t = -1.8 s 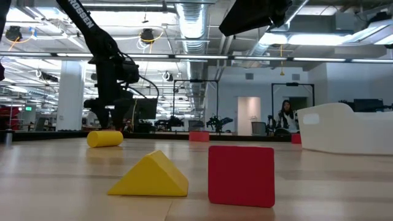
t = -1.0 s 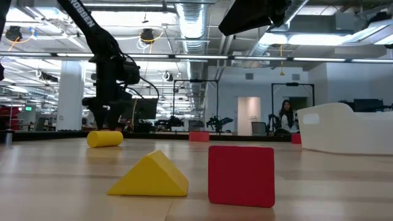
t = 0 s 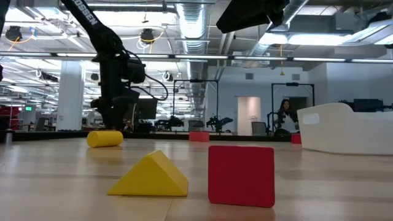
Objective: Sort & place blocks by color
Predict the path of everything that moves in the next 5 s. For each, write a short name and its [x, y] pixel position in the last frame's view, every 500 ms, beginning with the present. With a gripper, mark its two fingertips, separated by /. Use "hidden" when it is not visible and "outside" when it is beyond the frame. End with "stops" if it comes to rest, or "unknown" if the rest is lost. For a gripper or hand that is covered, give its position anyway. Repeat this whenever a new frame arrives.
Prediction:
small red block: [109, 136] [123, 136] [124, 136] [126, 136] [127, 136] [126, 136] [125, 136] hidden hidden hidden hidden
robot's left gripper: [110, 131]/[118, 131] [120, 131]/[125, 132] [122, 135]/[128, 136] [118, 140]/[121, 141] [115, 139]/[123, 142] [126, 138]/[134, 139] [124, 137]/[126, 137] [109, 70]/[110, 65] outside outside outside
robot's right gripper: [219, 27]/[224, 31] [219, 26]/[223, 31] [218, 24]/[223, 28] [215, 11]/[219, 17] [215, 11]/[219, 17] [215, 11]/[219, 17] [215, 11]/[219, 17] [215, 12]/[219, 17] [217, 8]/[220, 14] stops

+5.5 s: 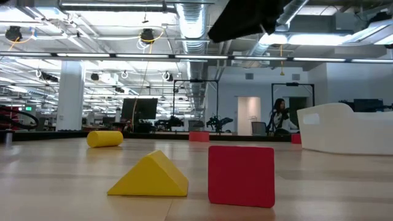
robot's left gripper: outside outside outside outside [124, 1]/outside [127, 9]/outside stops
robot's right gripper: [210, 38]/[215, 42] [199, 62]/[205, 64] [212, 87]/[218, 88] [263, 110]/[268, 108] [275, 116]/[280, 115] [288, 116]/[294, 116] [294, 112]/[301, 113] [289, 117]/[310, 119] [291, 135]/[313, 135] [285, 133]/[306, 134] [288, 134]/[304, 135]

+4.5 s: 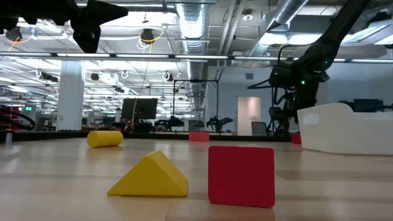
red cube: [297, 138] [297, 138] [298, 139] [283, 121] [309, 89] hidden hidden hidden hidden hidden hidden
robot's left gripper: [126, 9]/outside [126, 9]/outside [126, 9]/outside [127, 9]/outside [127, 9]/outside [127, 10]/outside [127, 10]/outside [127, 12]/outside [127, 19]/[122, 3] [127, 23]/[124, 8] [127, 23]/[124, 9]
robot's right gripper: [285, 133]/[306, 134] [288, 134]/[304, 135] [293, 134]/[299, 134] [277, 121]/[284, 121] [297, 76]/[301, 80] [329, 96]/[336, 99] [313, 84]/[325, 91] outside [206, 57]/[208, 68] [211, 86]/[198, 90] [266, 102]/[226, 98]

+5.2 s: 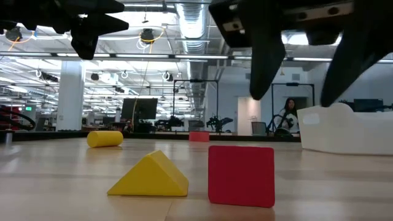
yellow triangular block: [152, 177] [152, 177] [152, 177] [152, 177] [152, 177] [152, 177] [152, 177] [158, 172] [163, 167] [195, 128] [238, 76]
red wedge block: [241, 176] [241, 176] [241, 176] [241, 176] [241, 176] [241, 176] [241, 176] [249, 174] [257, 172] [262, 171] [262, 171]
robot's left gripper: [127, 23]/[124, 9] [127, 23]/[124, 9] [127, 26]/[124, 12] [126, 24]/[121, 9] [126, 24]/[121, 9] [126, 25]/[121, 10] [126, 28]/[121, 13] [126, 30]/[122, 16] stops
robot's right gripper: [312, 104]/[251, 97] [269, 97]/[216, 85] [240, 92]/[191, 83] [234, 90]/[190, 84] [157, 36]/[140, 52] [135, 83]/[127, 99] [163, 149]/[148, 147] [162, 211]/[151, 191] [158, 180]/[155, 176] [231, 142]/[220, 140] [315, 86]/[302, 89]

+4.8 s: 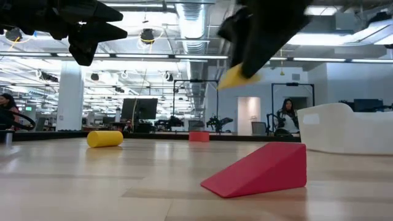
robot's left gripper: [126, 32]/[122, 18] [127, 33]/[123, 19] [128, 39]/[125, 27] [128, 39]/[125, 25] [128, 47]/[125, 35] [127, 50]/[123, 39] [128, 55]/[124, 44] stops
robot's right gripper: [246, 80]/[237, 83] outside outside outside outside/[347, 21] [285, 53]/[271, 76] [260, 70]/[245, 87] [250, 70]/[236, 85] [243, 65]/[230, 81] [227, 41]/[212, 62] [221, 58]/[204, 75]

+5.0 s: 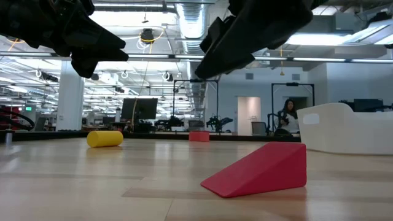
red wedge block: [262, 171] [262, 171] [262, 170] [261, 169] [260, 168] [260, 168] [261, 158] [262, 131] [263, 105] [300, 95] [361, 107]
robot's right gripper: [221, 58]/[204, 75] [240, 116]/[195, 122] [230, 157]/[188, 151] [206, 151]/[180, 148] [179, 120]/[160, 122] [218, 92]/[172, 103] [296, 145]/[242, 157] [264, 185]/[241, 174] [255, 112]/[247, 112] [295, 94]/[295, 96] [349, 111]/[355, 109]

